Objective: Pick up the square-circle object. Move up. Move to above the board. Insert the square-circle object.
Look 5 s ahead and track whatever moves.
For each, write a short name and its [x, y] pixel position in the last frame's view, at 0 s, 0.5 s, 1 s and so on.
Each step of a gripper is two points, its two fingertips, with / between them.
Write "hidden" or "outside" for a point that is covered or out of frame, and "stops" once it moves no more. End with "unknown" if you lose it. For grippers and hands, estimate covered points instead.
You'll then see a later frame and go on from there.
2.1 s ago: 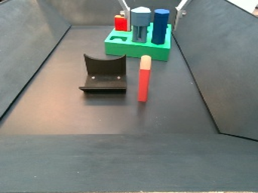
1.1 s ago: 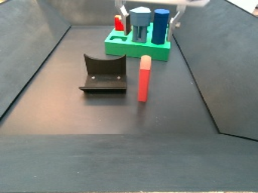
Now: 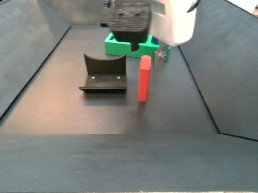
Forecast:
red square-circle peg: [144, 78] [144, 78] [144, 78] [144, 78] [144, 79] [144, 80] [144, 81] [144, 72] [143, 58] [142, 35] [141, 14]
gripper: [135, 51]/[156, 67] [142, 54]/[150, 72] [145, 59]/[143, 78] [142, 66]/[137, 85] [145, 67]/[143, 86] [143, 72]/[143, 81] [144, 74]/[143, 82] [142, 69]/[141, 78] [143, 52]/[143, 61] [143, 30]/[142, 37] outside/[141, 1]

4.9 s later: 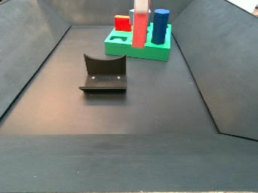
red square-circle peg: [141, 16] [140, 5] hidden hidden hidden hidden hidden hidden hidden [162, 8] [163, 10]
gripper: [143, 3]/[141, 8] outside outside outside outside outside outside outside outside [157, 2]/[167, 2] [158, 7]/[167, 7]

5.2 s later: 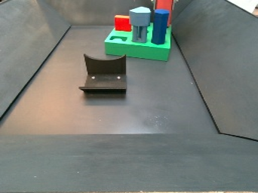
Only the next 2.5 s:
red square-circle peg: [163, 12] [163, 13] [164, 16] [166, 19] [164, 19] [161, 21]
gripper: [158, 9]/[167, 9] [158, 9]/[167, 10] [158, 13]/[167, 14] [161, 16]/[170, 17] [160, 15]/[168, 16] [156, 17]/[165, 18]

